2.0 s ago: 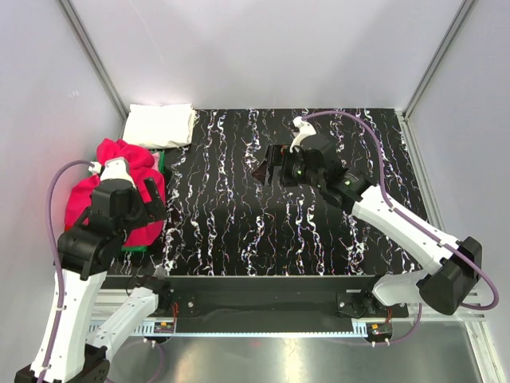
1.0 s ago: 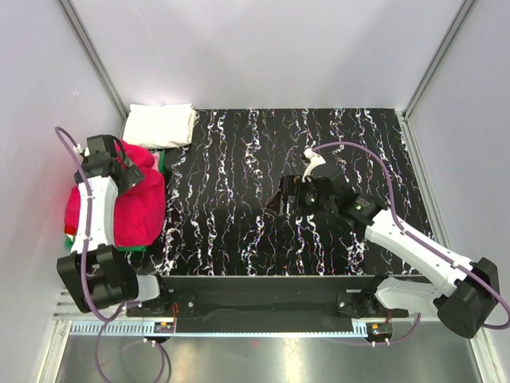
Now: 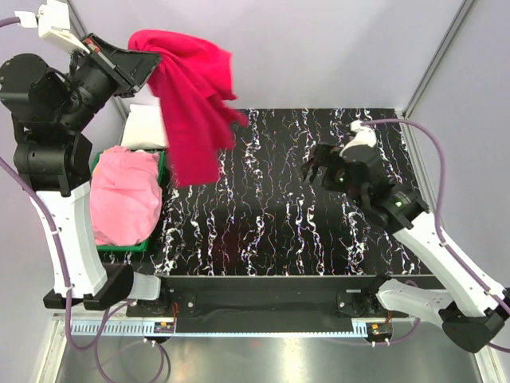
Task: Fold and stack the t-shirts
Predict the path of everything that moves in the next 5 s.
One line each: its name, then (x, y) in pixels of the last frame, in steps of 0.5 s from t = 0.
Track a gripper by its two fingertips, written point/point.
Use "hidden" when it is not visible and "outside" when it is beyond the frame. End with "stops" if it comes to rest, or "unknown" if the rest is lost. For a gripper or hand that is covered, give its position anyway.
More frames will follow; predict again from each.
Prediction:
red t-shirt: (194, 102) (246, 142) (273, 192) (279, 203) (279, 203) (279, 203) (279, 203) (278, 178) (283, 162) (293, 196) (293, 196)
robot's left gripper: (156, 55)/(156, 55) (188, 190)/(206, 176) (176, 212)/(199, 204) (176, 216)/(199, 208) (175, 214)/(198, 206) (175, 214)/(197, 206) (174, 215)/(197, 207) (171, 214)/(194, 205) (169, 212)/(192, 204) (173, 214)/(197, 207) (174, 213)/(197, 206)
robot's right gripper: (301, 167)/(330, 171) (321, 171)/(351, 178) (276, 171)/(299, 176) (263, 178)/(279, 182) (257, 146)/(258, 146) (275, 175)/(294, 181) (269, 176)/(282, 181) (253, 117)/(253, 117) (312, 141)/(317, 141) (328, 202)/(353, 213) (325, 199)/(339, 210)

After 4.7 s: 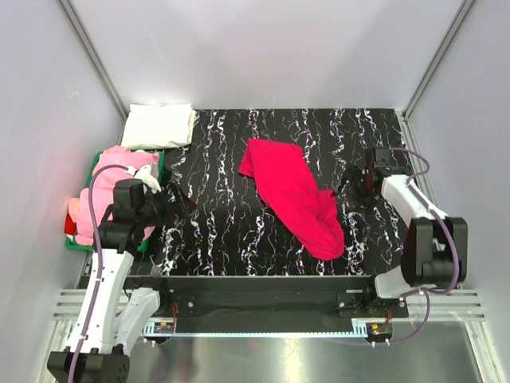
red t-shirt: (293, 196) (293, 196) (309, 176) (308, 171) (316, 169) (320, 170) (318, 172) (319, 172) (321, 161) (288, 179) (277, 194)
robot's left gripper: (174, 213)/(197, 206) (174, 214)/(196, 206) (214, 171)/(236, 165) (243, 157)/(260, 150) (254, 139)/(254, 139) (199, 82)/(221, 75) (246, 166)/(263, 160) (259, 160)/(270, 155) (268, 125)/(268, 125) (192, 149)/(207, 144) (194, 225)/(216, 213)
robot's right gripper: (331, 196)/(351, 209) (326, 198)/(328, 200) (351, 146)/(351, 146) (351, 171)/(351, 171) (366, 150)/(366, 150) (400, 112)/(400, 112) (378, 146)/(378, 146) (378, 146)/(378, 146) (383, 125)/(383, 125) (404, 127)/(404, 127) (385, 164)/(385, 164)

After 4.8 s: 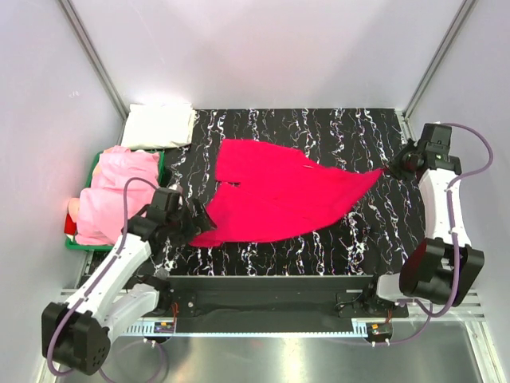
red t-shirt: (275, 193) (282, 196) (288, 199) (288, 199) (288, 199) (288, 198) (277, 191) (282, 180) (301, 179) (299, 178) (305, 196)
robot's left gripper: (195, 239)/(217, 227) (204, 221)/(223, 212) (240, 185)/(259, 181) (238, 194)/(255, 193) (234, 190)/(255, 190) (241, 190)/(244, 190) (237, 184)/(237, 184) (174, 143)/(174, 143) (110, 148)/(110, 148) (163, 85)/(171, 83) (188, 161)/(213, 154)
robot's right gripper: (383, 168)/(383, 168) (382, 165)/(382, 165) (376, 168)/(376, 168) (372, 168)/(372, 168) (370, 169)/(370, 169) (369, 170)/(369, 170) (370, 168)/(370, 168) (423, 122)/(423, 122) outside (392, 21)/(411, 30) (374, 103)/(394, 119)

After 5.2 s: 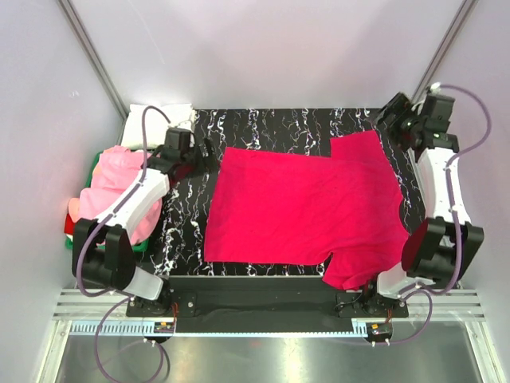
red t-shirt: (309, 208) (309, 209) (300, 194) (293, 184) stops
robot's left gripper: (197, 173)/(221, 167) (232, 175)/(255, 170) (227, 165)/(248, 158) (203, 148)/(222, 138) (185, 142)/(209, 132) (179, 234)/(200, 223) (185, 236)/(201, 225) (199, 224)/(199, 224) (202, 212)/(202, 212) (203, 211)/(203, 211) (199, 217)/(199, 217)
robot's right gripper: (368, 119)/(386, 135) (349, 173)/(367, 189) (334, 153)/(352, 167) (325, 136)/(341, 151) (342, 127)/(363, 141) (362, 197)/(382, 217) (359, 205)/(377, 227) (377, 211)/(389, 237) (366, 235)/(374, 261) (358, 242)/(360, 245) (366, 234)/(366, 234)

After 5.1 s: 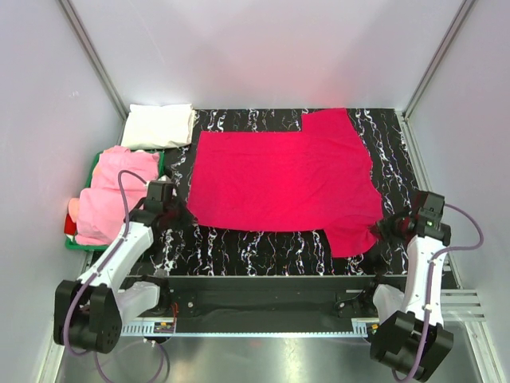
red t-shirt: (292, 182) (291, 172) (289, 168) (287, 166) (287, 166) (287, 165) (287, 165) (287, 165) (289, 174) (292, 190) (292, 193)
robot's left gripper: (198, 221)/(198, 221) (198, 209)/(198, 209) (201, 194)/(201, 194) (196, 191)/(196, 191) (196, 189)/(196, 189) (181, 175)/(200, 166) (182, 211)/(202, 199) (188, 208)/(200, 200) (192, 205)/(192, 205) (188, 230)/(195, 225) (181, 217)/(200, 209)
robot's right gripper: (370, 228)/(370, 228) (373, 200)/(373, 200) (364, 173)/(364, 173) (358, 162)/(358, 162) (350, 154)/(355, 160) (356, 150)/(372, 166) (358, 198)/(369, 214) (366, 201)/(368, 204) (375, 205)/(375, 205) (380, 227)/(381, 229) (376, 204)/(388, 226)

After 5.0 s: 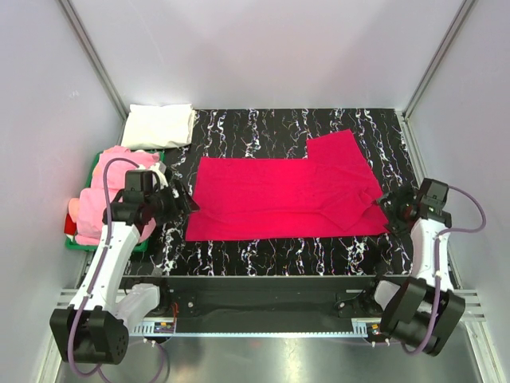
robot's left gripper: (181, 217)/(200, 209) (180, 216)/(199, 209) (177, 215)/(196, 207) (177, 216)/(195, 208) (178, 217)/(196, 209) (178, 217)/(196, 208) (178, 216)/(196, 208) (178, 216)/(196, 208) (178, 216)/(196, 208) (181, 227)/(199, 215) (193, 238)/(206, 228)
robot's right gripper: (372, 202)/(384, 223) (360, 202)/(371, 217) (358, 197)/(358, 197) (346, 166)/(346, 166) (333, 155)/(343, 168) (337, 181)/(347, 192) (339, 188)/(343, 192) (329, 190)/(329, 190) (307, 152)/(317, 162) (376, 182)/(389, 200) (374, 218)/(383, 233)

